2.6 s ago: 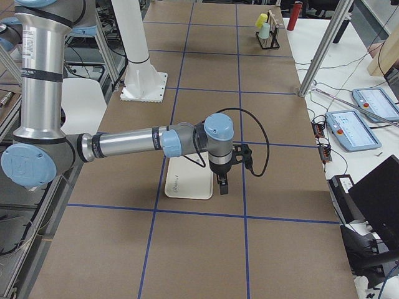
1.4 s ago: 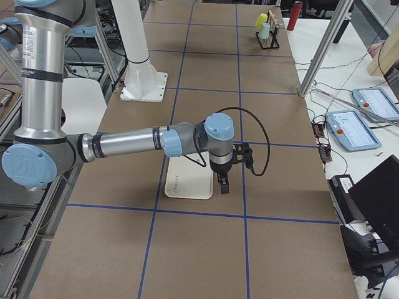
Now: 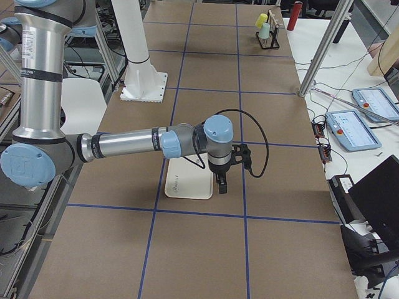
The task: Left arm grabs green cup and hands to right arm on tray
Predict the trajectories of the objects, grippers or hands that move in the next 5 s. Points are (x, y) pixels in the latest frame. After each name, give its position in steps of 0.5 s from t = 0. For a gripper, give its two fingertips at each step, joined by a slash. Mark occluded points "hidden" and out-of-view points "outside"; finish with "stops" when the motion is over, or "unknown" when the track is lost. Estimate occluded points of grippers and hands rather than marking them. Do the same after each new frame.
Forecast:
robot's left gripper: outside outside/(225, 2) (240, 6)/(240, 11) (256, 18)/(256, 24) (259, 25)/(259, 32) (261, 26)/(261, 33) (263, 27)/(263, 33) (264, 27)/(264, 33) (264, 27)/(264, 34) (264, 28)/(264, 34) (267, 24)/(267, 29)

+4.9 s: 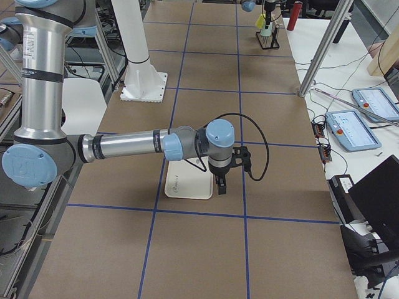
pale green cup: (266, 29) (262, 20) (259, 11) (250, 10) (238, 16) (233, 17) (228, 18) (224, 18) (217, 20) (209, 22) (207, 25)
robot's left gripper: (266, 26)/(266, 31) (270, 11)/(270, 16) (260, 4)/(261, 8) (246, 9)/(250, 10) (235, 16)/(239, 15) (232, 20)/(237, 15) (229, 20)/(235, 11) (219, 20)/(226, 11) (207, 26)/(214, 16) (204, 26)/(211, 15) (202, 28)/(209, 17)
robot's right gripper: (217, 171)/(221, 191) (218, 169)/(222, 190) (220, 167)/(225, 187) (224, 162)/(230, 181) (227, 147)/(233, 165) (226, 125)/(230, 143) (227, 94)/(227, 112) (222, 73)/(221, 92) (219, 54)/(216, 73) (210, 42)/(206, 59) (205, 38)/(201, 53)

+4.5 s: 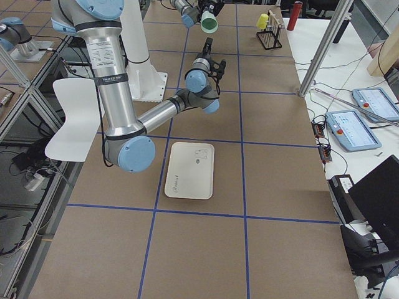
pale green cup: (209, 22) (207, 25) (206, 28) (205, 30) (204, 32) (204, 34) (203, 36) (203, 38) (203, 51) (204, 84) hidden
robot's left gripper: (204, 26)/(211, 15) (202, 28)/(209, 17) (201, 32)/(208, 21) (200, 34)/(207, 24) (199, 35)/(206, 25) (199, 36)/(206, 26) (199, 37)/(207, 26) (199, 36)/(209, 21) (214, 34)/(223, 22) (230, 25)/(237, 17) (233, 20)/(239, 14)
robot's right gripper: (210, 42)/(206, 59) (205, 37)/(201, 53) (205, 35)/(201, 50) (204, 33)/(200, 46) (203, 36)/(201, 42) (202, 36)/(201, 41) (201, 38)/(201, 39) (200, 39)/(200, 40) (203, 57)/(203, 58) (205, 91)/(205, 92) (209, 118)/(209, 119)

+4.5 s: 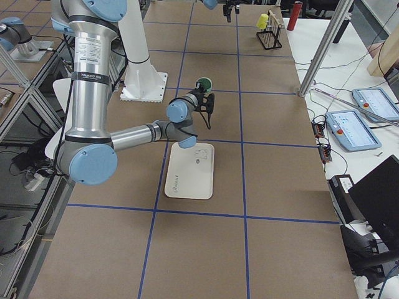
pale green cup: (204, 85) hidden hidden hidden (198, 159) (197, 162) stops
robot's left gripper: (230, 24)/(237, 17) (233, 20)/(239, 14) (234, 19)/(240, 13) (234, 18)/(240, 13) (234, 18)/(240, 12) (234, 18)/(240, 12) (235, 17)/(240, 13) (236, 9)/(238, 10) outside/(230, 4) outside/(221, 2) outside
robot's right gripper: (205, 92)/(205, 93) (209, 119)/(209, 120) (208, 141)/(208, 142) (199, 155)/(199, 156) (197, 166)/(197, 167) (197, 166)/(197, 170) (203, 152)/(201, 168) (214, 155)/(213, 174) (227, 157)/(228, 177) (226, 163)/(228, 183) (224, 165)/(226, 185)

